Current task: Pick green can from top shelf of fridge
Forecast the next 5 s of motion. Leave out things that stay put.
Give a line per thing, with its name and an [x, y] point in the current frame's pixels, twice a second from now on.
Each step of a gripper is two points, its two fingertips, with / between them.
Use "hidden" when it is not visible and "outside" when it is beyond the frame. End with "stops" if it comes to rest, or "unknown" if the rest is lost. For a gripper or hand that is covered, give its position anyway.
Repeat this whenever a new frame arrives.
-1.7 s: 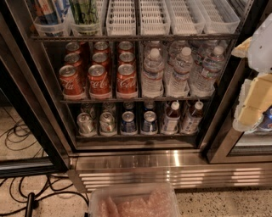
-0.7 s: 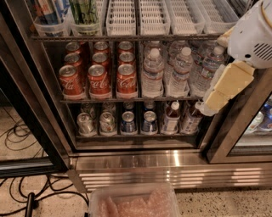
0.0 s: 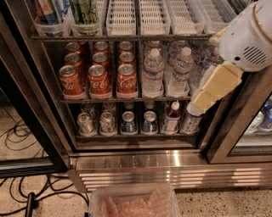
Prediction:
robot gripper: [191, 111]/[210, 40] [144, 97]/[177, 30] [113, 89]/[153, 22] [88, 85]/[132, 16] [56, 80]/[108, 11] [15, 62]/[80, 3] [1, 55]/[68, 0] [1, 54]/[71, 0] [13, 56]/[90, 6] [29, 60]/[110, 15] [44, 54]/[122, 16]

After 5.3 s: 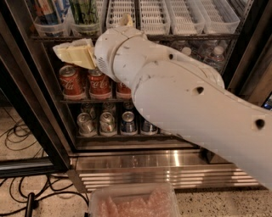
robot gripper: [54, 48]/[127, 14] [53, 43]/[121, 12] [46, 37]/[103, 11] [43, 31]/[94, 6] [41, 24]/[93, 2] [42, 19]/[94, 0] [45, 15]/[99, 0] [52, 13]/[103, 0] [57, 11]/[104, 0] [60, 10]/[104, 0] [63, 9]/[103, 0]

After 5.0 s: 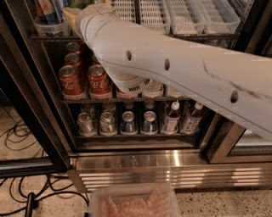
green can: [85, 16] [85, 16] [85, 16] [85, 16] [85, 16] [85, 13] [85, 11] [84, 11] [96, 20] [110, 24] [116, 22]
robot gripper: [63, 9]/[103, 0] [64, 9]/[101, 0] [65, 8]/[99, 0] [65, 8]/[98, 0] [65, 8]/[98, 0] [65, 2]/[98, 0] [63, 0]/[97, 0] [60, 4]/[92, 2] [76, 18]/[103, 8] [92, 24]/[114, 10] [99, 22]/[119, 8]

